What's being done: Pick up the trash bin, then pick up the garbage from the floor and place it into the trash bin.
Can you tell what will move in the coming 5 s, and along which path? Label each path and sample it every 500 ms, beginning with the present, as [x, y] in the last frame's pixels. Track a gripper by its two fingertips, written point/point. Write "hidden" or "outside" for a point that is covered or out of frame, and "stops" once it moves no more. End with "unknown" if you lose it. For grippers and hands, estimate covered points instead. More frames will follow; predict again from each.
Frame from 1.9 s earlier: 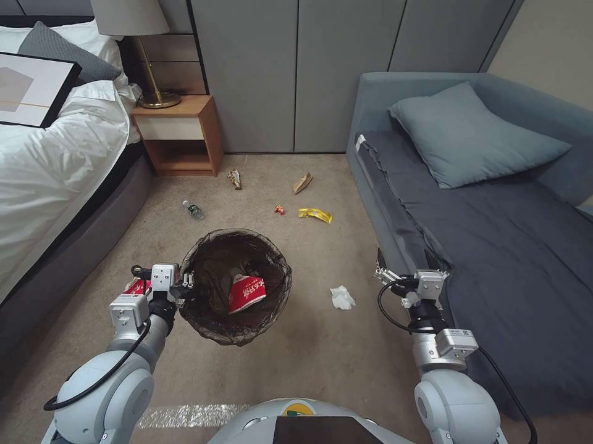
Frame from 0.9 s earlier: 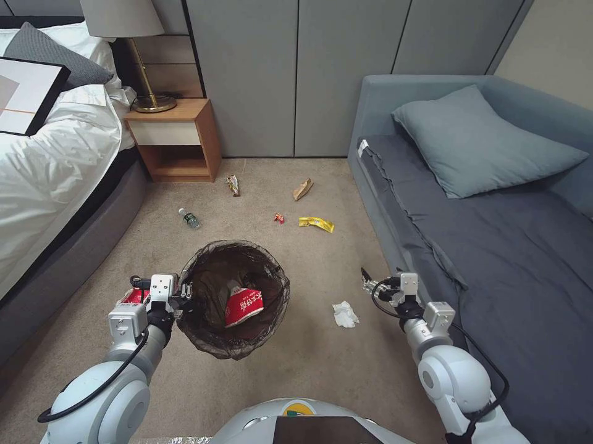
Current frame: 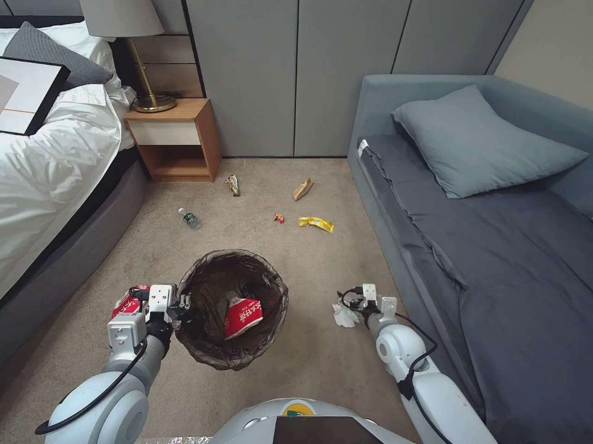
crumpled white tissue: [346, 315] [346, 315] [346, 315] [346, 315] [346, 315] [346, 315] [346, 315] [346, 314] [348, 310] [364, 262] [343, 231]
robot's right gripper: [366, 291]/[339, 290] [359, 299]/[331, 299] [360, 302]/[333, 303] [359, 307]/[332, 309] [357, 307]/[331, 309] [358, 309]/[332, 312] [358, 310]/[334, 313] [349, 310]/[339, 311] [347, 307]/[347, 307] [362, 255]/[362, 255] [348, 217]/[348, 217]

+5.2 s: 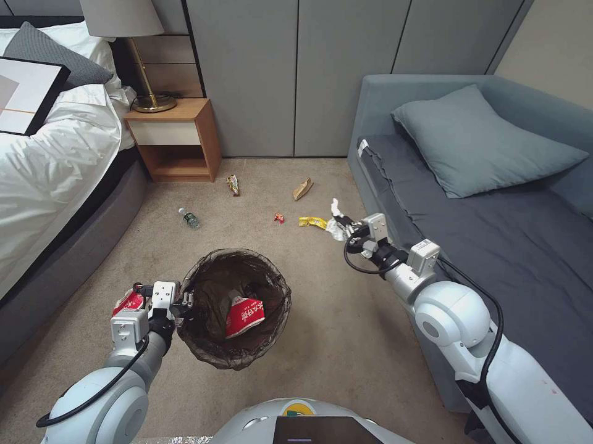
trash bin with black liner: [234, 308] [237, 307] [238, 305] [238, 304] [238, 303] [236, 306] [234, 311] [233, 314] [233, 307] [235, 298] [234, 295]
crumpled white tissue: [336, 221] [277, 240] [252, 264] [239, 290] [227, 316] [224, 322] [222, 328] [221, 333] [223, 324] [226, 316] [226, 314]
crushed red paper cup: [244, 314] [247, 313] [248, 312] [248, 311] [248, 310] [247, 312] [245, 317] [244, 321] [245, 312] [248, 304] [248, 302]
robot's right gripper: [335, 214]/[335, 214] [278, 229]/[278, 229] [236, 256]/[236, 256] [238, 264]/[229, 274] [248, 252]/[222, 281] [270, 216]/[238, 246] [372, 207]/[334, 219] [410, 244]/[368, 246] [425, 254]/[380, 251] [442, 251]/[394, 248] [439, 254]/[391, 251]

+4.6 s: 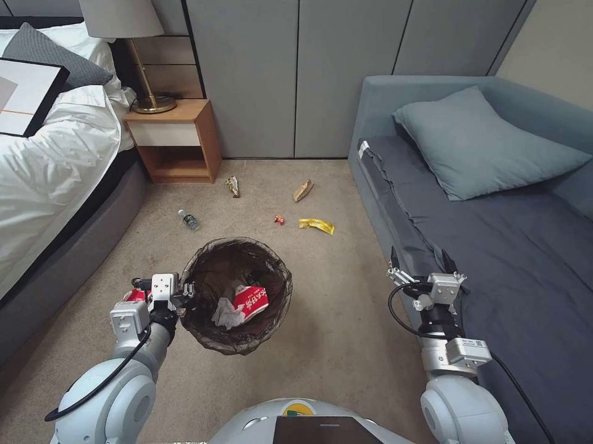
trash bin with black liner: [235, 295] [234, 295] [233, 294] [232, 294] [231, 295] [230, 296] [229, 298] [226, 298] [224, 299] [222, 299] [213, 304]
crumpled white tissue: [227, 314] [225, 314] [224, 314] [222, 314] [222, 315] [222, 316] [221, 318] [219, 319] [217, 320] [215, 321] [206, 327]
yellow snack wrapper: [317, 225] [317, 228] [317, 232] [318, 236] [319, 245] [320, 254] [322, 266] [324, 280] [326, 293] [327, 302] [327, 302]
crushed red paper cup: [249, 302] [247, 302] [246, 302] [244, 302] [243, 302] [243, 303] [241, 305] [240, 306] [238, 306] [237, 307] [229, 310]
robot's left gripper: [195, 271]/[196, 271] [192, 274]/[193, 274] [190, 273]/[191, 273] [190, 270]/[191, 270] [189, 270]/[190, 270] [189, 272]/[190, 272] [188, 274]/[189, 274] [184, 277]/[185, 277] [182, 277]/[183, 277] [182, 277]/[183, 277] [165, 283]/[166, 283]
robot's right gripper: [442, 251]/[394, 248] [438, 253]/[391, 251] [434, 253]/[388, 251] [432, 255]/[386, 253] [433, 255]/[387, 252] [430, 255]/[385, 253] [429, 255]/[384, 253] [427, 255]/[382, 253] [426, 255]/[381, 253] [424, 255]/[379, 253] [409, 238]/[369, 240]

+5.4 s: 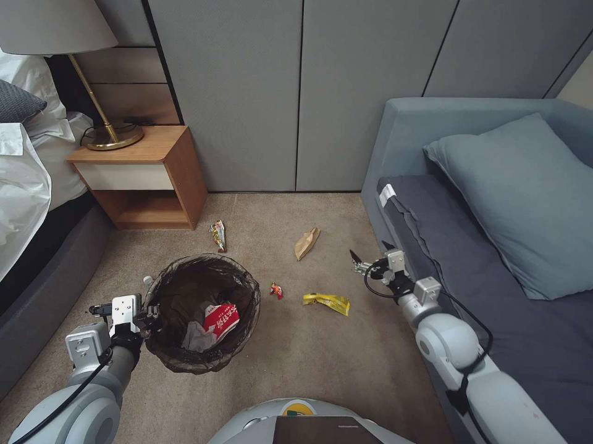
trash bin with black liner: [203, 313] [206, 318] [204, 319] [206, 317] [206, 315] [208, 312] [210, 311] [212, 311] stops
robot's left gripper: [158, 294]/[159, 294] [161, 301]/[162, 300] [160, 301]/[161, 301] [161, 299]/[162, 299] [162, 297]/[163, 296] [164, 293]/[165, 293] [166, 292]/[168, 292] [169, 291]/[170, 291] stops
robot's right gripper: [382, 241]/[351, 249] [356, 242]/[334, 255] [345, 252]/[326, 264] [335, 264]/[318, 278] [319, 273]/[302, 289] [319, 278]/[303, 295] [323, 281]/[307, 299] [323, 285]/[307, 303] [323, 291]/[307, 309] [326, 294]/[309, 312] [325, 295]/[313, 308]

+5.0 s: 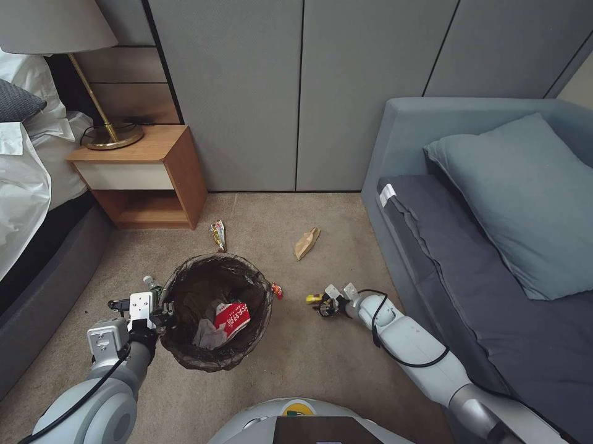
trash bin with black liner: [216, 312] [217, 313] [218, 313] [219, 315] [222, 316] [225, 316] [228, 315] [228, 312] [228, 312] [227, 311] [223, 310]
yellow snack wrapper: [329, 302] [330, 293] [331, 283] [318, 242] [268, 214] [218, 243] [205, 272] [211, 293] [216, 307] stops
robot's left gripper: [173, 291]/[174, 291] [173, 292]/[174, 292] [175, 291]/[176, 291] [178, 292]/[179, 292] [181, 293]/[182, 293] [184, 292]/[185, 292] [187, 290]/[188, 290] [187, 288]/[188, 288] [187, 288]/[188, 288] [187, 287]/[188, 287] [182, 285]/[183, 285]
robot's right gripper: [325, 295]/[313, 308] [321, 300]/[318, 303] [321, 286]/[321, 286] [317, 236]/[317, 236] [272, 206]/[272, 206] [220, 239]/[220, 240] [206, 273]/[206, 273] [212, 278]/[203, 288] [222, 267]/[196, 300] [237, 235]/[204, 269] [296, 188]/[264, 207]

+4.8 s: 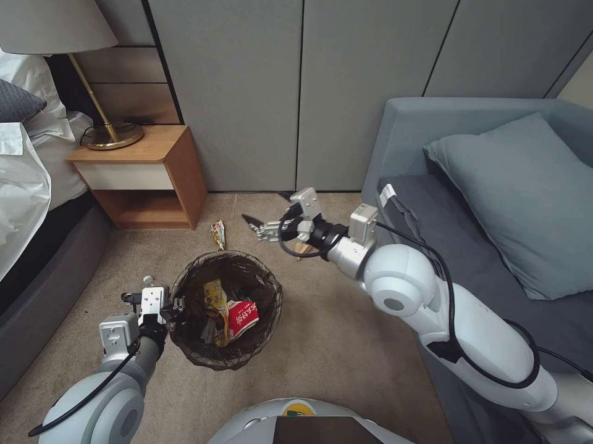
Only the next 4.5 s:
robot's left gripper: [185, 286]/[187, 286] [180, 286]/[181, 286] [172, 287]/[173, 286] [173, 287]/[174, 287] [174, 288]/[175, 288] stops
robot's right gripper: [271, 199]/[237, 223] [311, 201]/[282, 216] [314, 230]/[289, 244] [314, 248]/[291, 263] [296, 253]/[274, 270] [283, 259]/[262, 277] [284, 265]/[263, 284] [285, 268]/[265, 288] [287, 272]/[269, 292] [287, 274]/[269, 294]

